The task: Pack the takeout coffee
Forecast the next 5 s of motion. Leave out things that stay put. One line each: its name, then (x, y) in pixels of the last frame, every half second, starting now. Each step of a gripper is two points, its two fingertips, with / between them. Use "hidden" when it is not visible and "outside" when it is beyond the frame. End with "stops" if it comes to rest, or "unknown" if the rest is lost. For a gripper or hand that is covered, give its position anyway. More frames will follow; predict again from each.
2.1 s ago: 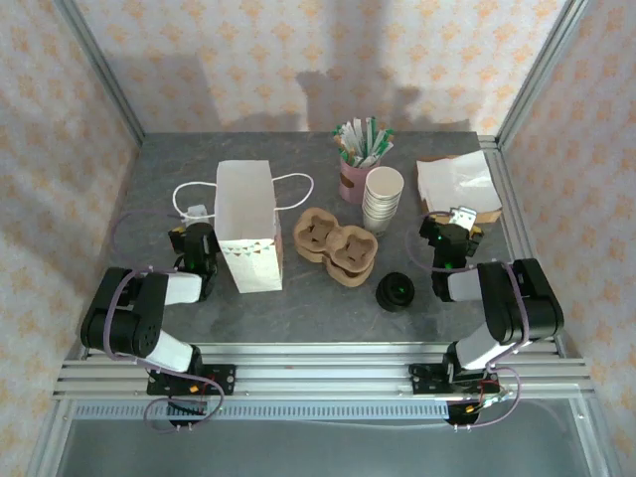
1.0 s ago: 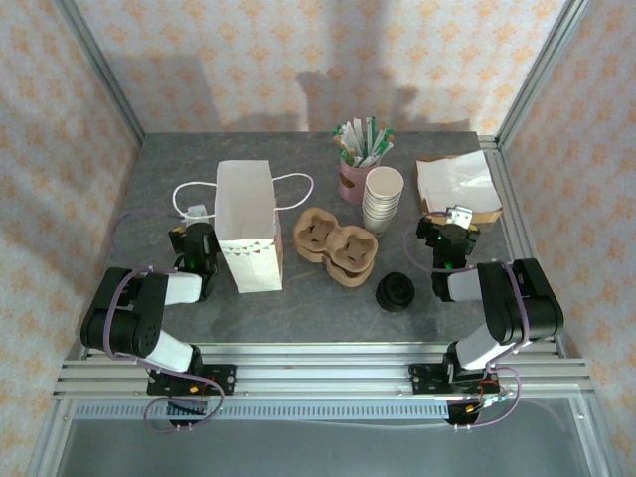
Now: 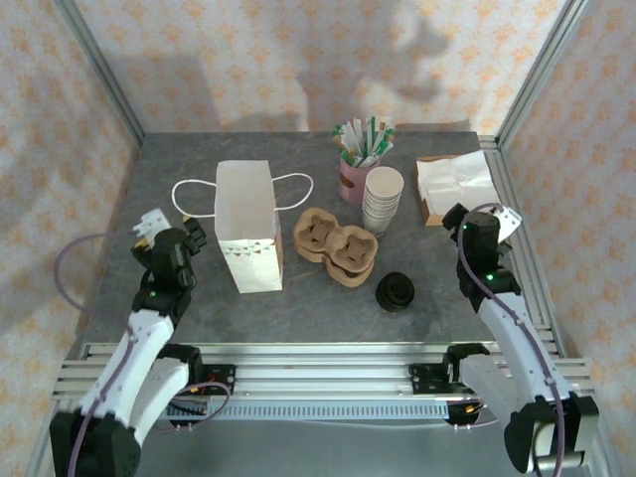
paper coffee cup: (383, 190) (383, 190) (383, 190) (383, 190) (383, 190) (382, 189) (382, 181) (378, 183) (356, 239) (334, 294) (330, 295)
robot's left gripper: (147, 238)/(183, 219) (122, 273)/(152, 244) (180, 197)/(213, 191) (237, 202)/(261, 213) (241, 206)/(262, 220) (242, 205)/(263, 219) (244, 205)/(265, 219) (238, 203)/(263, 217) (191, 197)/(229, 204) (180, 201)/(220, 204) (180, 202)/(220, 204)
robot's right gripper: (463, 211)/(493, 235) (442, 193)/(469, 214) (413, 181)/(435, 192) (402, 179)/(418, 185) (399, 178)/(410, 182) (399, 182)/(403, 183) (401, 176)/(401, 176) (415, 153)/(415, 153) (355, 232)/(355, 232) (352, 287)/(352, 287) (349, 287)/(349, 287)

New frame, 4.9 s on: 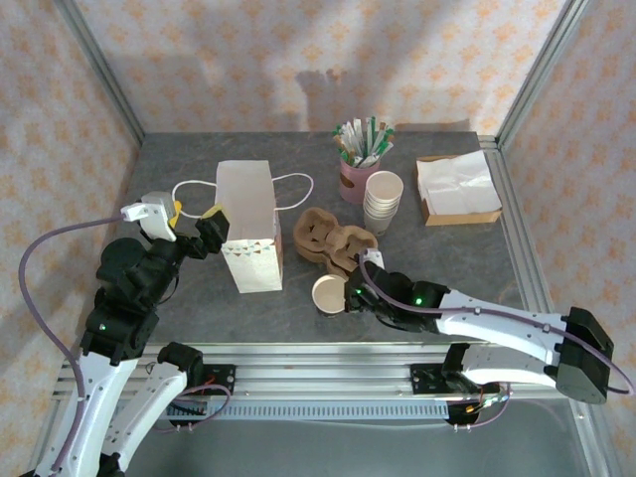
black cup lid: hidden hidden (396, 288) (396, 288) (396, 288) (397, 288) (398, 286) (399, 283) (387, 268) (354, 281) (342, 285)
robot's right gripper: (349, 287)/(349, 287) (344, 283)/(359, 282) (374, 258)/(404, 262) (391, 277)/(420, 290) (386, 278)/(415, 292) (386, 280)/(414, 293) (388, 283)/(412, 294) (390, 281)/(412, 291) (387, 258)/(411, 261) (336, 284)/(361, 273) (328, 287)/(351, 276)

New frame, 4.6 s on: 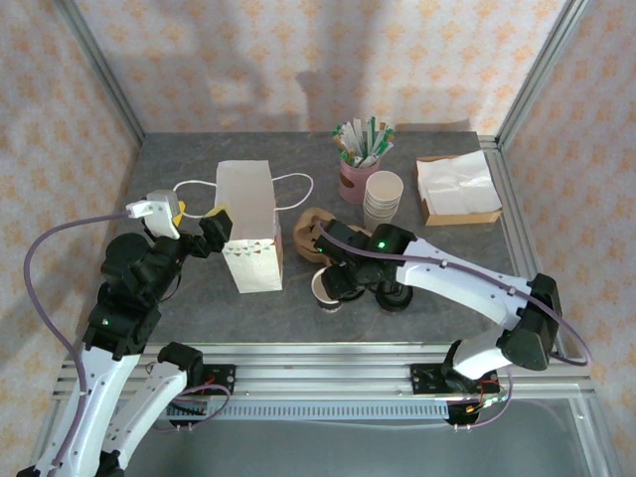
black cup lid: (347, 285) (341, 285) (335, 284) (332, 284) (331, 284) (329, 284) stops
robot's right gripper: (335, 286)/(359, 275) (325, 286)/(348, 275) (322, 284)/(345, 274) (323, 287)/(346, 276) (321, 286)/(344, 276) (319, 287)/(342, 278) stops

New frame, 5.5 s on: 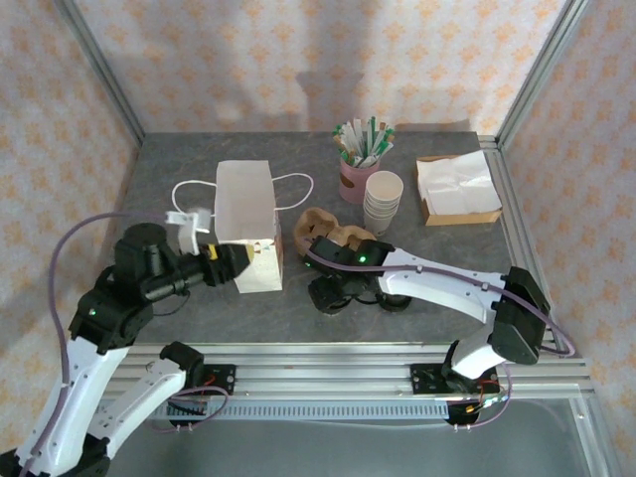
robot's left gripper: (237, 248)/(253, 248) (259, 282)/(276, 284) (272, 290)/(287, 290) (297, 295)/(313, 295) (300, 289)/(314, 288) (312, 289)/(328, 286) (313, 287)/(331, 284) (311, 287)/(328, 284) (312, 288)/(328, 285) (311, 286)/(327, 283) (311, 282)/(329, 280)
robot's right gripper: (322, 296)/(348, 283) (325, 296)/(353, 283) (327, 288)/(358, 277) (345, 281)/(368, 282) (352, 286)/(362, 288) (350, 288)/(360, 289) (350, 288)/(359, 290) (348, 288)/(357, 289) (347, 288)/(356, 290) (346, 285)/(355, 286) (349, 282)/(360, 284)

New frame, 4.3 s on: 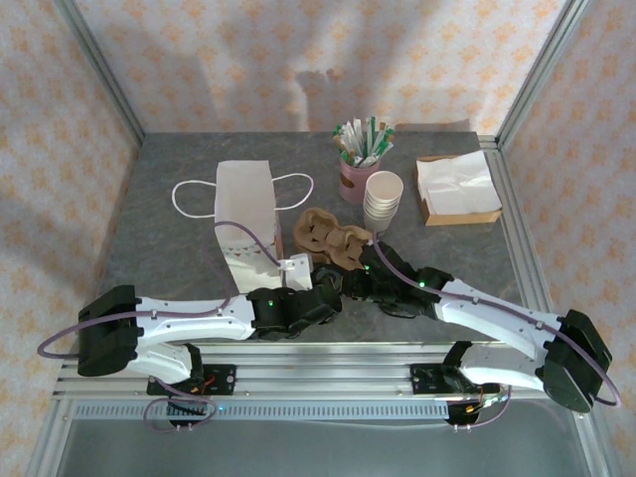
robot's left gripper: (311, 286)/(327, 284) (312, 283)/(330, 281) (309, 283)/(327, 281) (304, 283)/(324, 280) (302, 276)/(326, 275) (282, 231)/(308, 236) (182, 177)/(206, 167) (150, 215)/(160, 194) (157, 220)/(171, 200) (160, 220)/(176, 201) (160, 222)/(177, 203)
robot's right gripper: (346, 286)/(354, 288) (349, 282)/(360, 284) (347, 284)/(358, 285) (341, 285)/(354, 286) (339, 274)/(358, 275) (354, 253)/(380, 243) (350, 248)/(366, 234) (336, 252)/(348, 238) (333, 248)/(344, 232) (330, 248)/(341, 231) (329, 247)/(339, 230)

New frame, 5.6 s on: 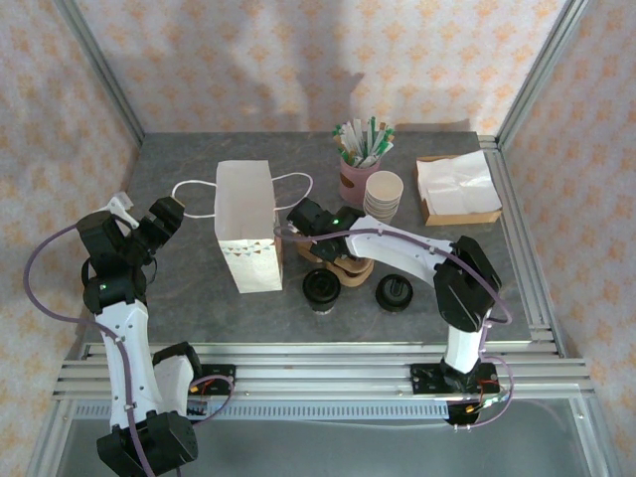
robot's right gripper: (329, 246)/(339, 230) (330, 245)/(339, 230) (330, 244)/(338, 231) (328, 242)/(337, 229) (330, 245)/(339, 231) (332, 245)/(340, 231) (333, 243)/(340, 231) (333, 243)/(340, 232) (334, 241)/(342, 231) (341, 245)/(351, 237) (340, 244)/(352, 238)

